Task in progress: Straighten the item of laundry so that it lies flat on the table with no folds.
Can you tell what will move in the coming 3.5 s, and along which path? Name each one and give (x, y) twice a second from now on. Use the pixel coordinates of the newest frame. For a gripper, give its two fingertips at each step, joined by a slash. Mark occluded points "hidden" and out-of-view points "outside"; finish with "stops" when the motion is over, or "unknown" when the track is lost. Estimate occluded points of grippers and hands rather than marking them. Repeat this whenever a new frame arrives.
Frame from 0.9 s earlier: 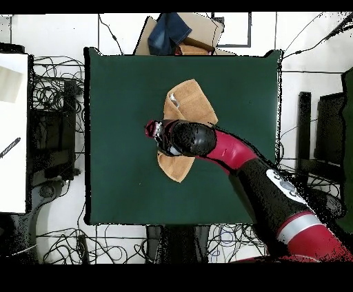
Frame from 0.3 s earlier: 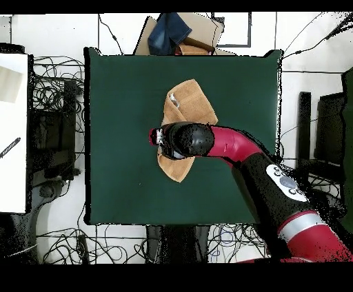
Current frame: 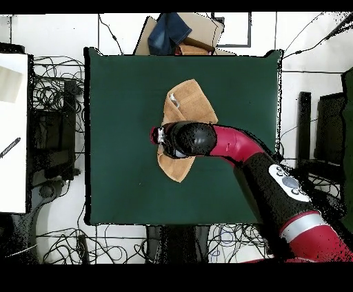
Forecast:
red and black robot arm gripper: (170, 132)/(169, 142) (172, 128)/(172, 138) (174, 124)/(173, 134) (176, 121)/(175, 130) (177, 117)/(176, 127) stops

